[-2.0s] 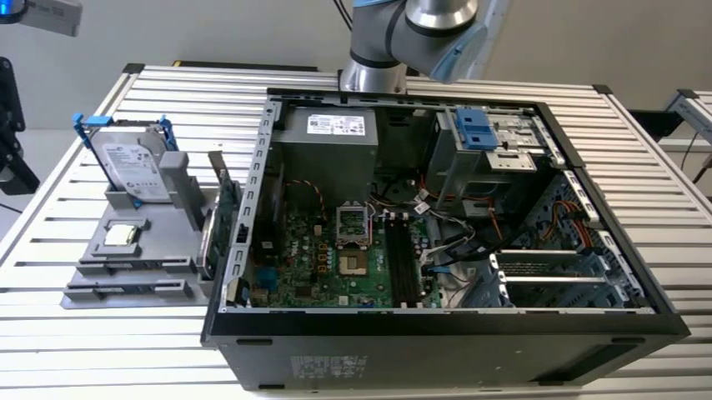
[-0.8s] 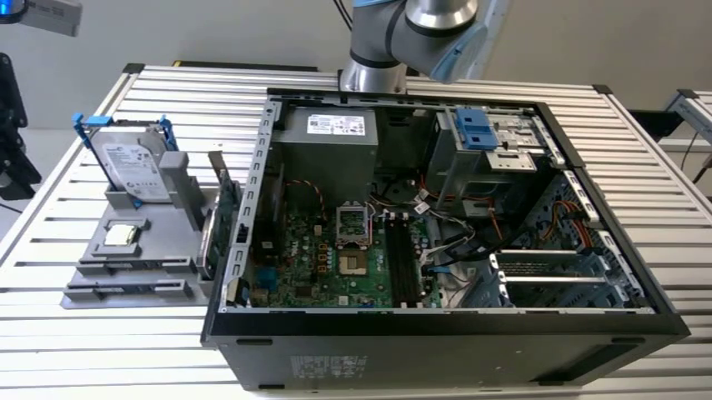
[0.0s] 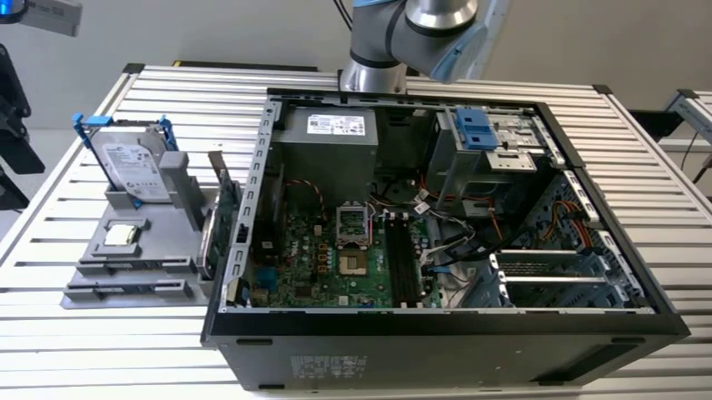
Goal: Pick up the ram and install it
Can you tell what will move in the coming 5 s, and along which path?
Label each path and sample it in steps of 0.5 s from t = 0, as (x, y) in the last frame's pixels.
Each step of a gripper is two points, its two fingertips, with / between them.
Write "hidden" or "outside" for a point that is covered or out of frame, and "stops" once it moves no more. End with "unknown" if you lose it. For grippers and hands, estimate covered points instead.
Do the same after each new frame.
gripper: (32, 144)/outside (32, 144)/outside (35, 144)/(0, 217) (39, 145)/outside (41, 147)/(0, 220) (43, 149)/(3, 222) (45, 151)/(5, 224) (47, 153)/(8, 227) (50, 156)/(10, 229) stops

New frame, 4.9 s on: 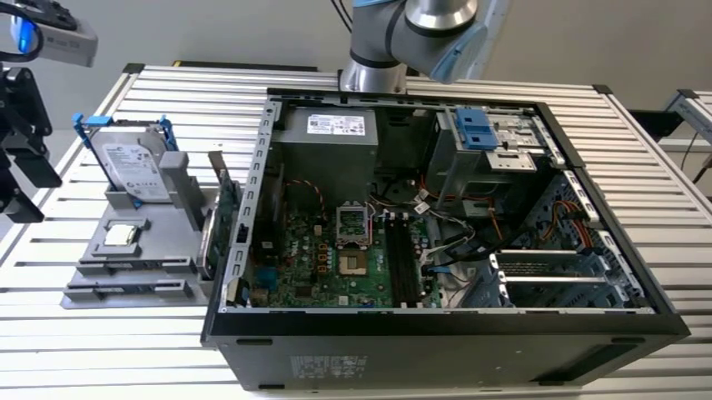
gripper: (52, 159)/(14, 231) (53, 160)/(15, 233) (54, 162)/(17, 234) (55, 163)/(18, 235) (56, 164)/(19, 236) (58, 166)/(21, 238) (60, 168)/(24, 240) (62, 170)/(27, 242) (65, 173)/(30, 244) stops

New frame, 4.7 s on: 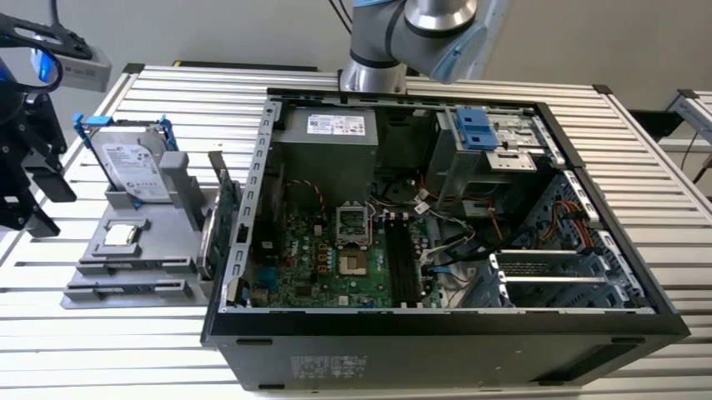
gripper: (67, 175)/(32, 246) (68, 176)/(34, 247) (71, 178)/(37, 249) (73, 179)/(41, 250) (76, 179)/(45, 249) (80, 179)/(49, 248) (82, 181)/(52, 249) (84, 183)/(54, 251) (85, 185)/(57, 252) (87, 187)/(59, 254) (89, 190)/(61, 257)

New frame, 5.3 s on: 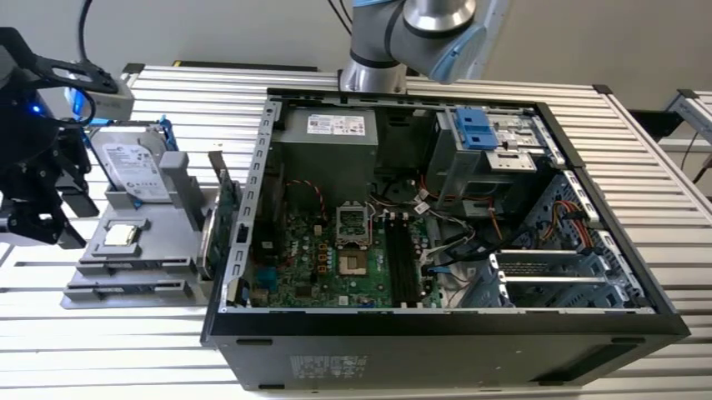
gripper: (90, 191)/(62, 258) (92, 195)/(65, 261) (94, 198)/(67, 264) (96, 201)/(69, 267) (98, 204)/(72, 270) (99, 207)/(74, 273) (101, 210)/(76, 275) (103, 213)/(79, 278) (105, 216)/(81, 281) (107, 220)/(83, 284) (109, 223)/(85, 287)

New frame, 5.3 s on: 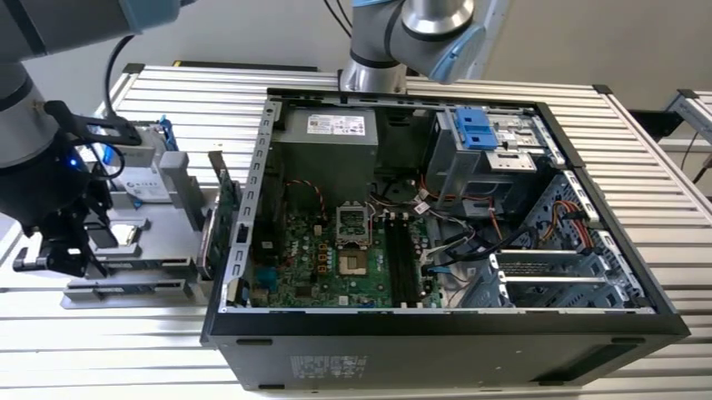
gripper: (110, 225)/(86, 289) (111, 228)/(88, 291) (112, 230)/(90, 293) (114, 233)/(91, 296) (115, 236)/(93, 299) (116, 239)/(94, 301) (117, 241)/(96, 304) (119, 244)/(98, 306) (121, 247)/(100, 309) (123, 249)/(102, 311) (124, 251)/(104, 313)

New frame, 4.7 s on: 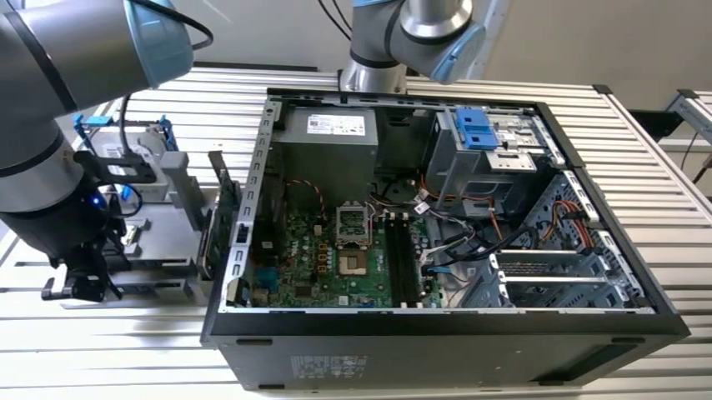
gripper: (123, 250)/(103, 312) (124, 252)/(104, 314) (125, 255)/(105, 316) (125, 256)/(106, 318) (126, 257)/(107, 318) (127, 255)/(108, 317) (127, 255)/(108, 316) (127, 255)/(109, 316) (123, 285)/(121, 291) stops

